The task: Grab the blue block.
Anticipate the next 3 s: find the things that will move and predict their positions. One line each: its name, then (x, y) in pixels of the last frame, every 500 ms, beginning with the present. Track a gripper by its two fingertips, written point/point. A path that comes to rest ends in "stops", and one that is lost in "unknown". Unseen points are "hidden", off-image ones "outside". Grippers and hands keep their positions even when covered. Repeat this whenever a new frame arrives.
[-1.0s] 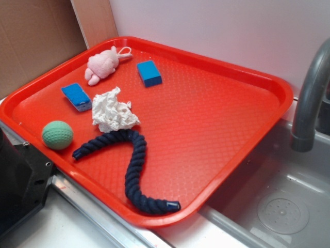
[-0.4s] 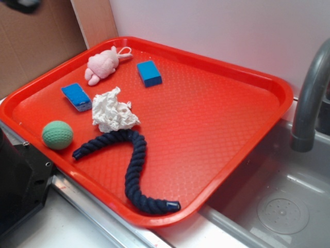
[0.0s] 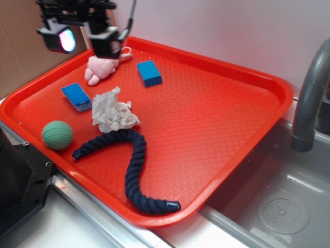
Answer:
blue rectangular block: (150, 73) (150, 73) (150, 73) (136, 63) (113, 44) (95, 28) (100, 19)
robot's right gripper: (69, 53)/(106, 57) (104, 55)/(140, 42) (123, 67)/(157, 56) (141, 80)/(166, 74) (114, 56)/(140, 56) (96, 29)/(120, 36) (114, 23)/(136, 32)

